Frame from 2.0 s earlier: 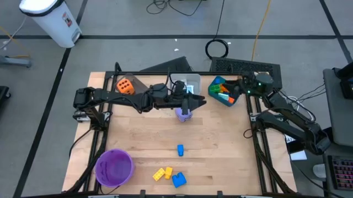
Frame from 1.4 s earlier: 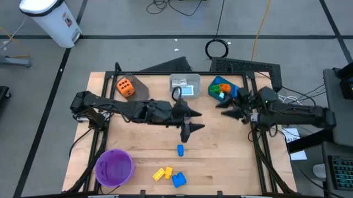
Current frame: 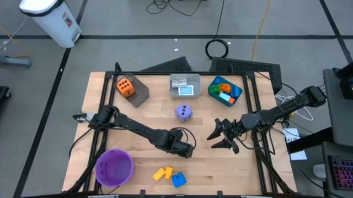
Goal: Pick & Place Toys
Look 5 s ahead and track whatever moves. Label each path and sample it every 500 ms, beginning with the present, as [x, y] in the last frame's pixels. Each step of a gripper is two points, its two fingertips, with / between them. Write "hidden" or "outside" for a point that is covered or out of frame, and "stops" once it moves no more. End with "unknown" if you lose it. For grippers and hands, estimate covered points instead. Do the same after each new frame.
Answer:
small blue toy block: hidden [180, 150] [179, 150] [177, 150] [176, 150] [182, 147] [196, 143] [204, 143] [204, 140] [204, 137] [208, 128]
robot's left gripper: [176, 148]/[185, 150] [176, 147]/[185, 149] [174, 145]/[183, 148] [170, 146]/[180, 149] [173, 148]/[178, 149] [178, 144]/[183, 146] [200, 138]/[203, 140] [208, 141]/[210, 144] [209, 136]/[211, 138] [210, 133]/[213, 136] [213, 126]/[216, 130]
robot's right gripper: [211, 147]/[207, 140] [211, 147]/[207, 140] [211, 147]/[207, 140] [211, 147]/[207, 140] [211, 147]/[207, 140] [211, 147]/[207, 139] [211, 143]/[207, 134] [212, 144]/[208, 136] [213, 146]/[210, 139] [209, 138]/[209, 137] [209, 134]/[209, 134]

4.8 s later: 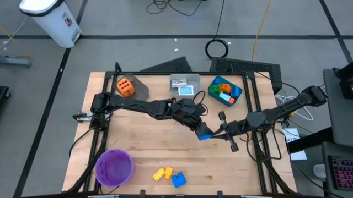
small blue toy block: [205, 136] [214, 115] [223, 95] [223, 93] [222, 93] hidden hidden hidden hidden hidden hidden
robot's left gripper: [211, 132]/[213, 135] [218, 109]/[220, 112] [222, 95]/[221, 98] [209, 84]/[208, 90] [198, 95]/[197, 103] [182, 103]/[186, 111] [180, 102]/[183, 110] [167, 91]/[171, 98] [169, 100]/[174, 108] [178, 101]/[183, 106] [180, 107]/[185, 112]
robot's right gripper: [209, 136]/[209, 136] [212, 126]/[212, 126] [225, 97]/[225, 97] [224, 94]/[224, 94] [218, 91]/[220, 88] [203, 102]/[202, 94] [192, 118]/[189, 108] [186, 115]/[184, 105] [197, 112]/[196, 103] [202, 114]/[202, 105] [204, 117]/[205, 107]

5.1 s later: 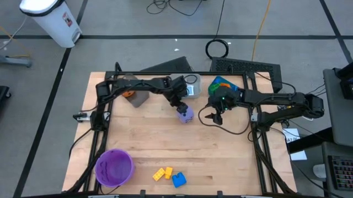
purple die: [185, 114] [188, 115] [188, 116] [188, 114] [179, 108] [161, 124] [157, 145] [155, 152] [154, 155] stops
robot's left gripper: [181, 109]/[185, 113] [181, 114]/[184, 117] [183, 113]/[185, 114] [184, 109]/[185, 110] [175, 104]/[175, 104] [153, 94]/[153, 94] [156, 106]/[158, 110] [147, 126]/[150, 134] [139, 145]/[143, 154] [142, 148]/[145, 158] [146, 151]/[149, 162]
robot's right gripper: [205, 117]/[205, 107] [205, 117]/[205, 107] [205, 117]/[205, 107] [204, 117]/[205, 107] [204, 117]/[205, 108] [203, 116]/[204, 106] [202, 116]/[203, 106] [203, 116]/[203, 106] [202, 125]/[200, 114] [201, 133]/[198, 122] [201, 134]/[198, 123]

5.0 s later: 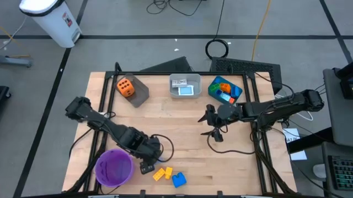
purple die: [153, 157] hidden hidden hidden hidden [153, 158] hidden [153, 158] [157, 154] [149, 123] [139, 100]
robot's left gripper: [146, 151]/[149, 162] [147, 149]/[152, 162] [147, 148]/[152, 163] [147, 148]/[152, 163] [151, 148]/[154, 164] [148, 146]/[154, 161] [147, 149]/[152, 163] [150, 150]/[155, 164] [152, 149]/[158, 161] [146, 121]/[157, 128] [131, 94]/[144, 94]

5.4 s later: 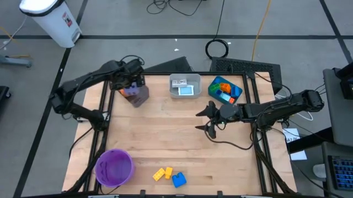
purple die: [131, 88] [136, 90] [137, 92] [137, 93] [136, 96] [138, 97] [143, 100] [150, 104] [155, 107] stops
dark gray container: [132, 90] [132, 90] [133, 90] [134, 91] [134, 92] [135, 93] [139, 96] [145, 100] [151, 104] stops
orange die: [125, 87] [126, 89] [126, 89] [126, 89] [126, 89] [127, 90] [132, 93] [139, 96] [145, 99] [145, 99] hidden
robot's left gripper: [124, 88]/[137, 86] [129, 90]/[143, 90] [130, 90]/[143, 90] [131, 90]/[143, 93] [131, 91]/[141, 98] [135, 94]/[144, 100] [144, 93]/[150, 102] [152, 99]/[156, 109] [155, 101]/[159, 112] stops
robot's right gripper: [195, 127]/[196, 116] [195, 123]/[196, 113] [195, 123]/[196, 113] [195, 123]/[196, 113] [194, 121]/[196, 110] [178, 107]/[179, 100] [165, 96]/[166, 91] [158, 103]/[160, 99] [158, 104]/[159, 102] [160, 107]/[160, 107] [158, 109]/[158, 109]

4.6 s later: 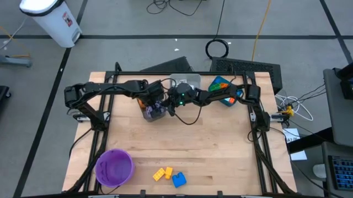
orange die: [145, 99] hidden hidden hidden hidden [151, 94] stops
robot's left gripper: [155, 102]/[160, 112] [156, 101]/[161, 112] [157, 102]/[161, 114] [159, 102]/[162, 114] [159, 98]/[163, 110] [158, 110]/[162, 122] [160, 160]/[162, 168] [158, 173]/[161, 181] [157, 168]/[162, 176] [160, 164]/[165, 172] [156, 166]/[164, 176]
robot's right gripper: [160, 107]/[160, 106] [159, 110]/[159, 110] [162, 112]/[162, 112] [162, 109]/[162, 109] [159, 107]/[159, 107] [177, 120]/[177, 120] [196, 134]/[196, 134] [203, 147]/[203, 147] stops

